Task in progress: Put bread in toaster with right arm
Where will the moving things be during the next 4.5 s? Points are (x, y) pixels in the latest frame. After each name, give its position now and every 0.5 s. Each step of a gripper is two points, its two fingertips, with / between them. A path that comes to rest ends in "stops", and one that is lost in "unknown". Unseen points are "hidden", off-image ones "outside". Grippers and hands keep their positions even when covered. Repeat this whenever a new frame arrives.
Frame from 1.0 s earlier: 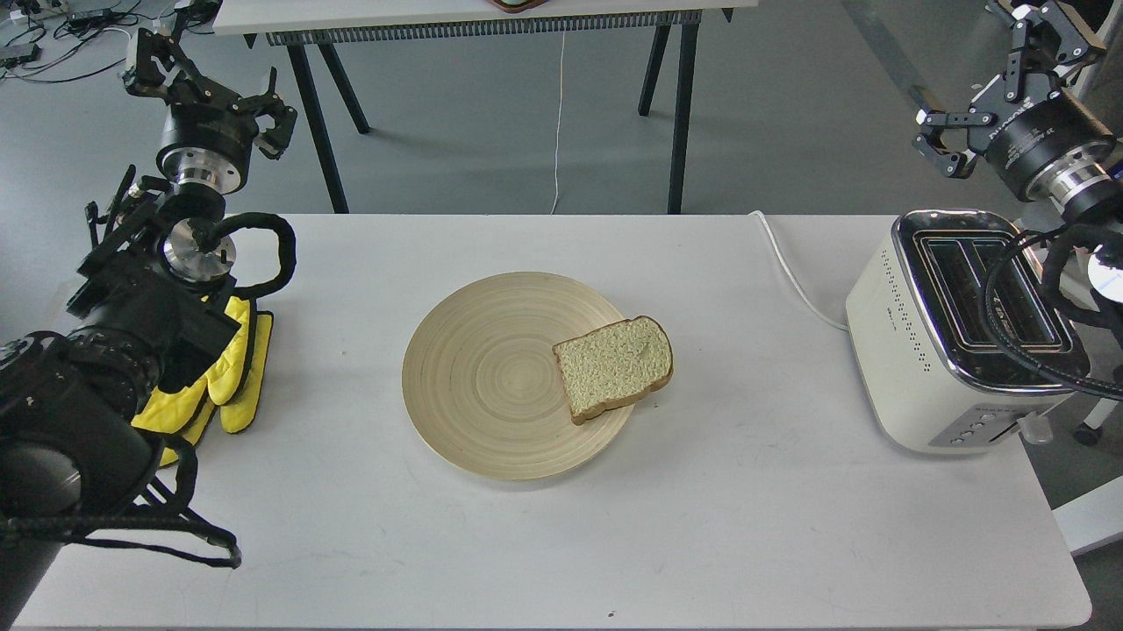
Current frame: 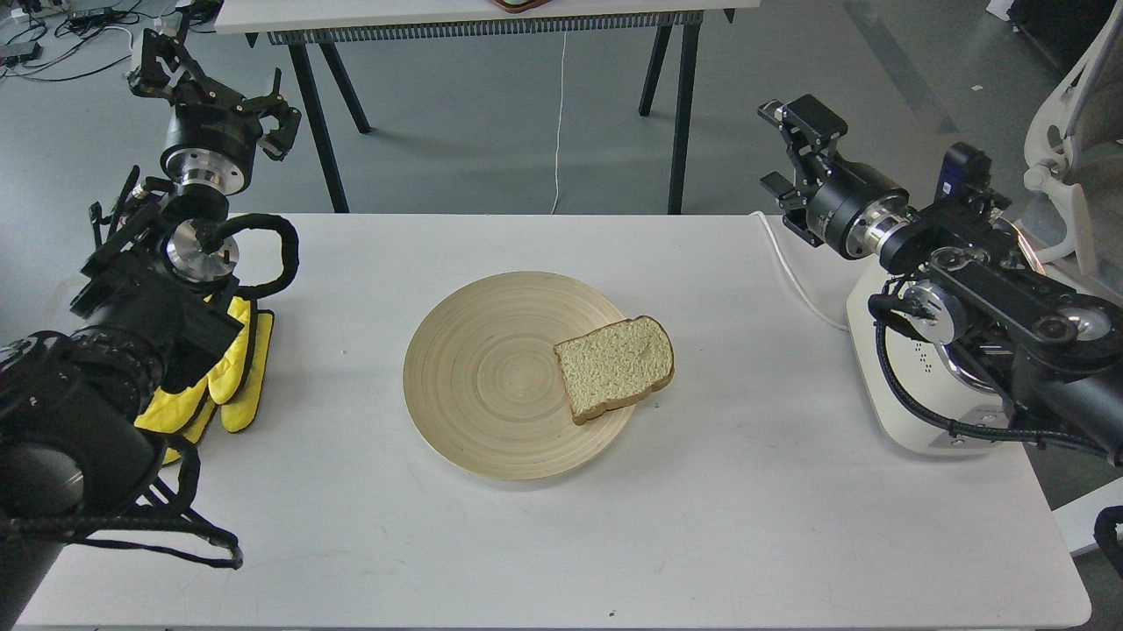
slice of bread: (612, 368) (612, 368) (612, 368) (753, 286) (942, 177) (1027, 237) (985, 268) (961, 291) stops
robot's right gripper: (773, 107)/(774, 171) (665, 289)/(695, 312) (652, 341)/(657, 344) (699, 252)/(704, 255) (1018, 124)/(1024, 127) (1067, 184)/(1075, 185) (1029, 218)/(1066, 225) (976, 113)/(1032, 141) outside/(904, 14) outside/(844, 39)

